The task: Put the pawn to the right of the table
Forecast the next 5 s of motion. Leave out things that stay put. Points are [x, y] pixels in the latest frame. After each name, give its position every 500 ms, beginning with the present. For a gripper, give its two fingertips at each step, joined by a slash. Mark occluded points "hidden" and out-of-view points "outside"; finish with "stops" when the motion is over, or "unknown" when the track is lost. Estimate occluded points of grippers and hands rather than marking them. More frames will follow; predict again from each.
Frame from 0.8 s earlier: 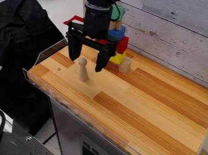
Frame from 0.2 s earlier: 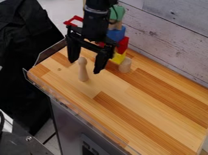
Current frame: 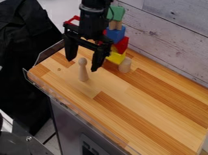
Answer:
wooden pawn: [83, 70] [83, 70] [82, 70] [82, 70] [81, 69] [86, 59] [105, 52] [144, 67] [171, 88] [165, 92] [160, 91]
black robot gripper: [70, 60]/[94, 71] [69, 63]/[91, 71] [69, 66]/[89, 72] [71, 68]/[85, 73] [73, 71]/[82, 74] [77, 59]/[87, 63] [96, 51]/[107, 57] [134, 64]/[144, 71] [162, 85]/[171, 93] [156, 89]/[166, 98] [148, 88]/[160, 99]

